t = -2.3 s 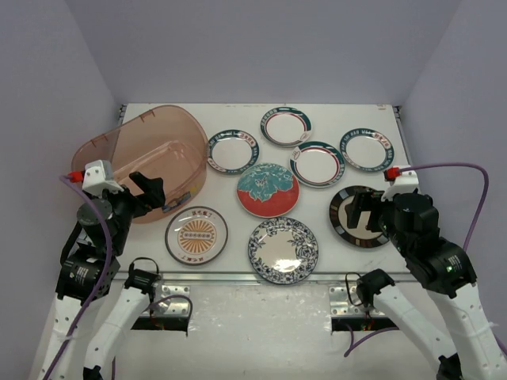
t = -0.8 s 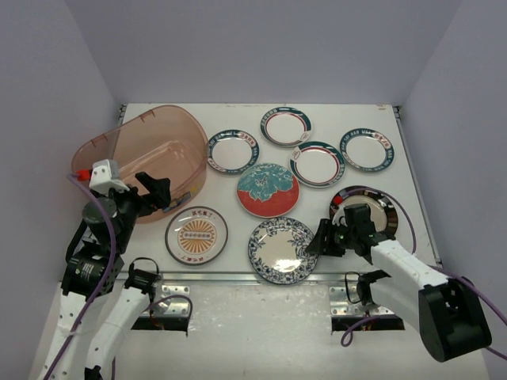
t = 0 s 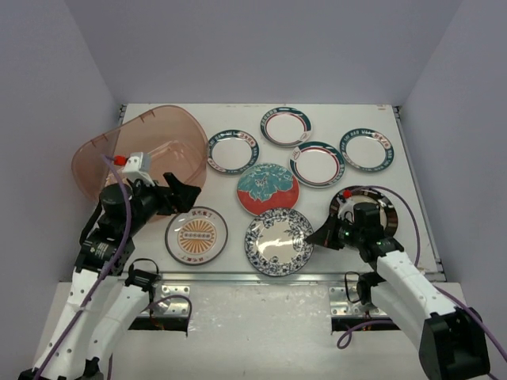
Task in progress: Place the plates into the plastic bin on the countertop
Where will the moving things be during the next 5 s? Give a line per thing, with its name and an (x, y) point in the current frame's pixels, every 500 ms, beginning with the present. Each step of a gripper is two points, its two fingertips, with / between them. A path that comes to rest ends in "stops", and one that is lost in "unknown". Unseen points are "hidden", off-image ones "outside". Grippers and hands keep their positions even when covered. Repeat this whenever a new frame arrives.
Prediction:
blue floral plate: (279, 241) (273, 227) (269, 213) (209, 175) (138, 145) (153, 162) (158, 172) stops
red and teal flower plate: (268, 190) (268, 190) (268, 190) (268, 190) (268, 190) (268, 190) (268, 190) (267, 190) (268, 193) (271, 201) (258, 199)
robot's left gripper: (176, 187)/(201, 189) (207, 209)/(224, 210) (240, 214)/(240, 214) (199, 165)/(199, 164) (123, 158)/(123, 158) (138, 168)/(138, 167) (129, 172)/(144, 149) (123, 160)/(145, 143) (149, 175)/(173, 167) (198, 172)/(218, 174) (229, 179)/(231, 179)
robot's right gripper: (307, 239)/(307, 239) (301, 221)/(301, 221) (298, 214)/(298, 214) (295, 194)/(307, 197) (299, 199)/(315, 201) (300, 199)/(316, 201) (303, 198)/(322, 208) (291, 201)/(305, 210) (290, 204)/(290, 204) (295, 202)/(295, 202) (287, 198)/(287, 198)

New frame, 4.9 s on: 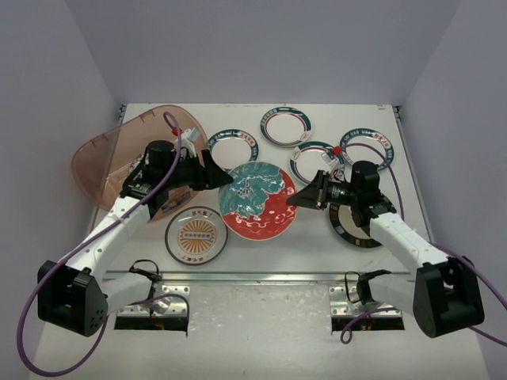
red and teal flower plate: (257, 200) (254, 190) (223, 160) (172, 141) (143, 153) (155, 167) (158, 169) stops
robot's left gripper: (224, 179)/(232, 179) (233, 173)/(233, 173) (209, 158)/(210, 158) (127, 138)/(127, 138) (116, 163)/(116, 163) (129, 174)/(135, 162) (122, 176)/(134, 153) (147, 130)/(172, 112) (275, 187)/(296, 187) (320, 214)/(337, 211) (335, 213)/(338, 212)
robot's right gripper: (288, 200)/(288, 200) (286, 191)/(287, 192) (289, 179)/(294, 185) (293, 182)/(303, 188) (295, 183)/(305, 187) (296, 184)/(306, 186) (299, 182)/(311, 183) (317, 176)/(338, 177) (350, 180)/(380, 183) (332, 190)/(358, 188) (329, 193)/(353, 189)

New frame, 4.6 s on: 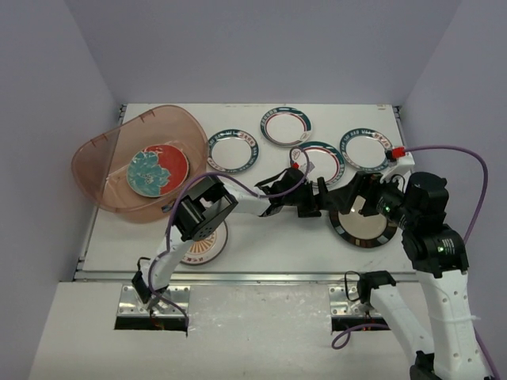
dark-rimmed beige plate: (364, 216) (354, 221) (345, 226) (204, 150) (153, 147) (156, 168) stops
orange sunburst plate: (196, 235) (196, 235) (196, 235) (196, 235) (196, 235) (196, 235) (196, 235) (196, 235) (196, 235) (210, 228) (246, 207)
robot's left gripper: (323, 212)/(339, 209) (338, 213)/(338, 213) (318, 213)/(318, 213) (177, 119)/(178, 119) (133, 172)/(133, 171) (136, 176)/(140, 166) (131, 180)/(143, 158) (132, 186)/(146, 164) (127, 189)/(144, 169) (135, 158)/(157, 144) (177, 176)/(195, 171)
robot's right gripper: (330, 191)/(355, 189) (329, 193)/(353, 189) (331, 192)/(356, 188) (334, 187)/(359, 184) (330, 185)/(355, 182) (321, 187)/(343, 183) (260, 226)/(278, 225) (229, 234)/(248, 236) (210, 227)/(228, 232) (223, 236)/(223, 236) (273, 200)/(273, 200)

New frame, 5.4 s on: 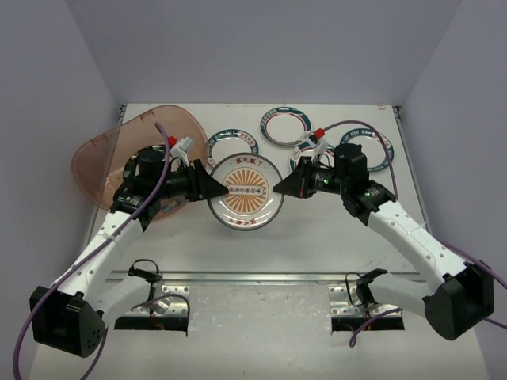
orange sunburst plate: (246, 192) (189, 135) (153, 146) (154, 165) (156, 168) stops
green and red rimmed plate: (317, 164) (317, 164) (317, 164) (317, 164) (317, 164) (317, 164) (313, 166) (292, 179) (259, 191) (210, 168) (147, 145)
robot's left gripper: (223, 190)/(226, 190) (166, 143)/(167, 143) (139, 158)/(140, 157) (132, 178)/(146, 156) (141, 189)/(156, 168) (122, 173)/(141, 152) (141, 171)/(163, 160) (182, 169)/(202, 165) (236, 184)/(240, 184) (176, 149)/(177, 149) (138, 162)/(138, 162)
robot's right gripper: (274, 188)/(274, 188) (296, 176)/(312, 179) (303, 186)/(321, 189) (306, 186)/(327, 191) (320, 183)/(342, 196) (326, 186)/(343, 203) (329, 176)/(329, 177) (312, 185)/(312, 185) (285, 183)/(285, 183) (302, 174)/(315, 181) (306, 182)/(321, 189)

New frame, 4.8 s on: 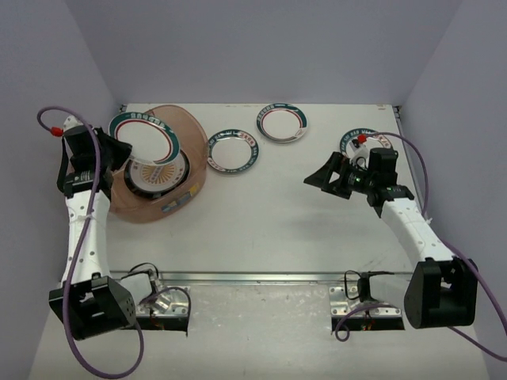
green and red rimmed plate: (144, 139) (151, 154) (158, 167) (158, 168) (158, 168) (158, 168) (158, 168) (158, 168) (158, 168) hidden hidden
plate with green lettered rim: (233, 151) (233, 151) (233, 151) (233, 151) (233, 151) (237, 159) (257, 175) (249, 192) (154, 140) (142, 147) (151, 158)
robot's left gripper: (129, 146)/(129, 146) (135, 173)/(144, 159) (136, 182)/(152, 162) (121, 174)/(141, 154) (135, 178)/(159, 165) (139, 190)/(164, 179) (170, 185)/(191, 181) (221, 189)/(222, 189) (153, 152)/(153, 152) (133, 170)/(133, 170) (133, 186)/(148, 164)
robot's right gripper: (306, 180)/(321, 187) (305, 185)/(320, 192) (301, 188)/(313, 194) (294, 186)/(306, 192) (261, 162)/(273, 173) (251, 161)/(251, 161) (284, 180)/(284, 180) (276, 191)/(276, 191) (290, 181)/(304, 183) (302, 182)/(319, 187) (305, 187)/(323, 193)

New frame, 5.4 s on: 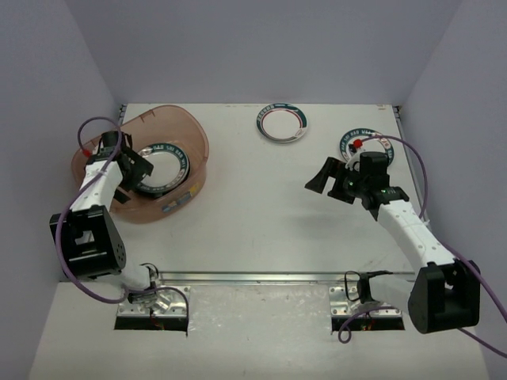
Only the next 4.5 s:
green and red rimmed plate: (282, 123) (282, 123) (283, 127) (272, 154) (258, 180) (211, 160) (158, 158) (155, 166) stops
robot's left gripper: (129, 196)/(149, 176) (128, 184)/(153, 169) (131, 183)/(156, 171) (150, 180)/(175, 171) (216, 175)/(230, 176) (203, 164)/(203, 164) (129, 159)/(129, 159) (129, 181)/(142, 158) (133, 189)/(149, 167) (120, 160)/(146, 146)
robot's right gripper: (307, 185)/(327, 192) (297, 156)/(313, 169) (299, 134)/(300, 136) (304, 153)/(304, 153) (282, 176)/(282, 176) (287, 170)/(299, 172) (303, 175)/(319, 181) (307, 177)/(325, 183) (312, 182)/(334, 186) (329, 162)/(354, 157)

